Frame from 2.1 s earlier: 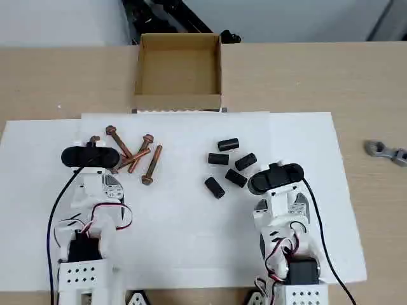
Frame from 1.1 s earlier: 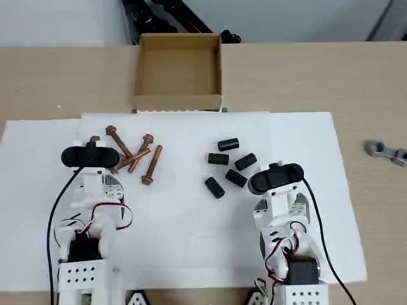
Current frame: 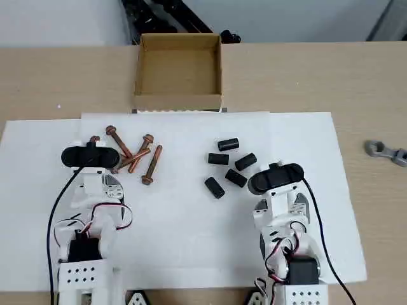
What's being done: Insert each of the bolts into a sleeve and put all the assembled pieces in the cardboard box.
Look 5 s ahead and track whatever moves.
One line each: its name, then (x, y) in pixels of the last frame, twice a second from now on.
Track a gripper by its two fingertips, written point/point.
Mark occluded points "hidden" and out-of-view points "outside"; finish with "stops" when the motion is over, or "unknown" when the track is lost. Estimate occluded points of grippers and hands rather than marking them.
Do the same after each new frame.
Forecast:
left gripper: (97, 159)/(103, 159) (97, 159)/(103, 159) (97, 159)/(103, 159) (97, 159)/(103, 159) (97, 159)/(104, 159) (100, 158)/(107, 159) (74, 147)/(81, 146) (83, 147)/(105, 151) (85, 149)/(105, 146) (88, 150)/(105, 140) (90, 152)/(106, 134)
right gripper: (270, 176)/(276, 174) (270, 176)/(276, 174) (269, 176)/(275, 174) (268, 176)/(274, 174) (268, 176)/(274, 174) (269, 175)/(275, 173) (273, 178)/(279, 176) (268, 167)/(280, 163) (257, 165)/(270, 159) (246, 164)/(260, 156) (235, 162)/(251, 153)

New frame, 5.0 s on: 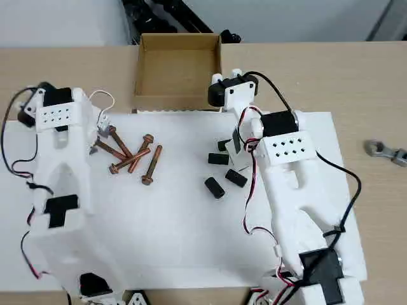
copper bolt: (109, 149) (107, 155) (100, 165) (85, 136) (85, 142) (85, 142) (85, 142) (85, 142) (80, 115) (95, 78) (119, 56)
left gripper: (90, 152)/(106, 134) (96, 161)/(108, 146) (93, 163)/(100, 158) (78, 132)/(87, 129) (78, 137)/(87, 135) (78, 137)/(87, 135) (78, 137)/(87, 135) (78, 137)/(87, 135) (74, 110)/(84, 107) (88, 72)/(100, 71) (112, 54)/(126, 52)
right gripper: (235, 162)/(251, 153) (235, 162)/(251, 153) (234, 162)/(251, 153) (218, 173)/(236, 164) (203, 190)/(222, 179) (203, 195)/(221, 183) (206, 193)/(219, 184) (209, 181)/(220, 174) (226, 152)/(237, 145) (217, 153)/(229, 145) (201, 127)/(215, 120)

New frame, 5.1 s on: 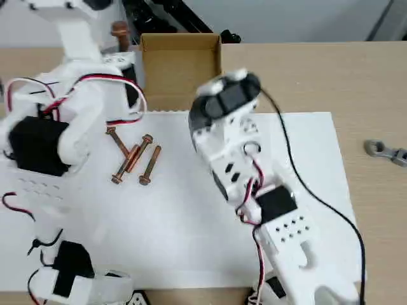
copper bolt: (125, 52) (144, 61) (163, 70) (170, 86) (184, 109) (192, 120) (195, 123) (195, 118) (194, 120) (195, 124) hidden
left gripper: (117, 51)/(132, 49) (137, 59)/(151, 58) (157, 66)/(171, 68) (164, 80)/(178, 83) (176, 101)/(191, 103) (186, 112)/(200, 115) (188, 114)/(203, 117) (188, 109)/(203, 111) (187, 112)/(203, 114) (189, 117)/(211, 120) (173, 123)/(202, 126)
right gripper: (198, 120)/(212, 114) (194, 131)/(209, 123) (190, 141)/(205, 132) (187, 150)/(203, 139) (188, 151)/(203, 140) (190, 152)/(206, 140) (191, 152)/(208, 140) (191, 152)/(208, 140) (191, 152)/(208, 140) (191, 152)/(208, 140) (191, 141)/(206, 130)

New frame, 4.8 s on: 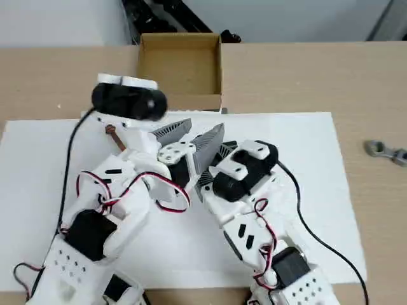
copper bolt: hidden hidden hidden (191, 69) (193, 71) hidden (201, 86) stops
copper bolt: (118, 142) (118, 142) (118, 142) (118, 142) (118, 142) (118, 142) (118, 142) (118, 142) (118, 142) (115, 140) (108, 136)
black sleeve: hidden hidden hidden (191, 69) hidden hidden (202, 85) stops
left gripper: (190, 119)/(223, 124) (146, 128)/(170, 130) (102, 136)/(116, 136) (77, 144)/(85, 144) (80, 150)/(91, 150) (78, 151)/(97, 150) (83, 139)/(109, 134) (102, 143)/(122, 132) (107, 138)/(125, 126) (108, 140)/(121, 131) (101, 133)/(112, 127)
right gripper: (191, 152)/(208, 140) (189, 123)/(204, 114) (187, 94)/(200, 88) (186, 74)/(198, 69) (190, 77)/(205, 72) (194, 78)/(214, 72) (219, 90)/(239, 83) (257, 108)/(278, 105) (263, 112)/(283, 109) (259, 121)/(280, 118) (253, 140)/(273, 135)

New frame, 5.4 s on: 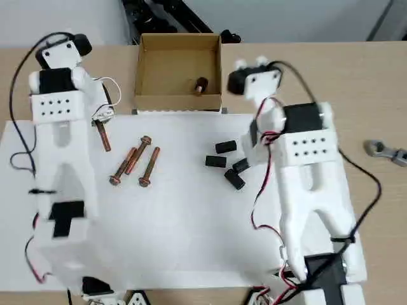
copper bolt: (102, 132) (95, 144) (88, 156) (88, 156) (88, 156) (88, 156) (88, 156) (88, 156) (85, 141) (94, 117) (120, 114)
left gripper: (95, 126)/(104, 123) (88, 139)/(98, 136) (81, 151)/(92, 149) (81, 151)/(92, 149) (81, 151)/(92, 149) (81, 151)/(92, 149) (81, 151)/(92, 149) (81, 151)/(92, 149) (77, 134)/(89, 132) (85, 109)/(99, 107) (111, 105)/(125, 104)
right gripper: (249, 156)/(268, 149) (241, 171)/(260, 162) (233, 186)/(252, 175) (226, 190)/(244, 178) (225, 188)/(243, 176) (226, 187)/(241, 176) (227, 186)/(240, 176) (232, 175)/(244, 168) (247, 166)/(261, 159) (246, 166)/(260, 159) (234, 163)/(249, 156)

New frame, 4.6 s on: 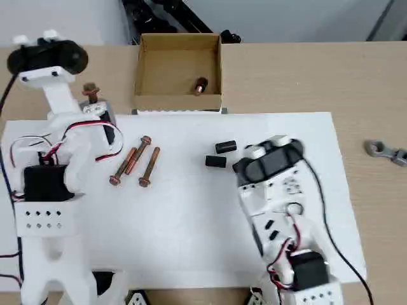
copper bolt: (97, 111) (126, 114) (156, 118) (164, 133) (171, 139) (174, 142) (176, 145) (179, 150) (182, 154) (185, 161) (191, 179)
black sleeve: hidden hidden (224, 154) (204, 169) (189, 181) (189, 180) (194, 175) (192, 177) stops
left gripper: (88, 104)/(102, 102) (117, 106)/(131, 104) (146, 108)/(160, 107) (153, 124)/(169, 123) (158, 132)/(175, 130) (160, 134)/(178, 132) (162, 137)/(180, 135) (167, 141)/(184, 140) (172, 146)/(188, 146) (173, 148)/(192, 148) (177, 148)/(207, 154)
right gripper: (245, 166)/(259, 160) (231, 162)/(247, 155) (217, 158)/(235, 149) (196, 173)/(212, 163) (180, 186)/(195, 175) (181, 185)/(196, 173) (185, 180)/(201, 168) (185, 182)/(199, 170) stops

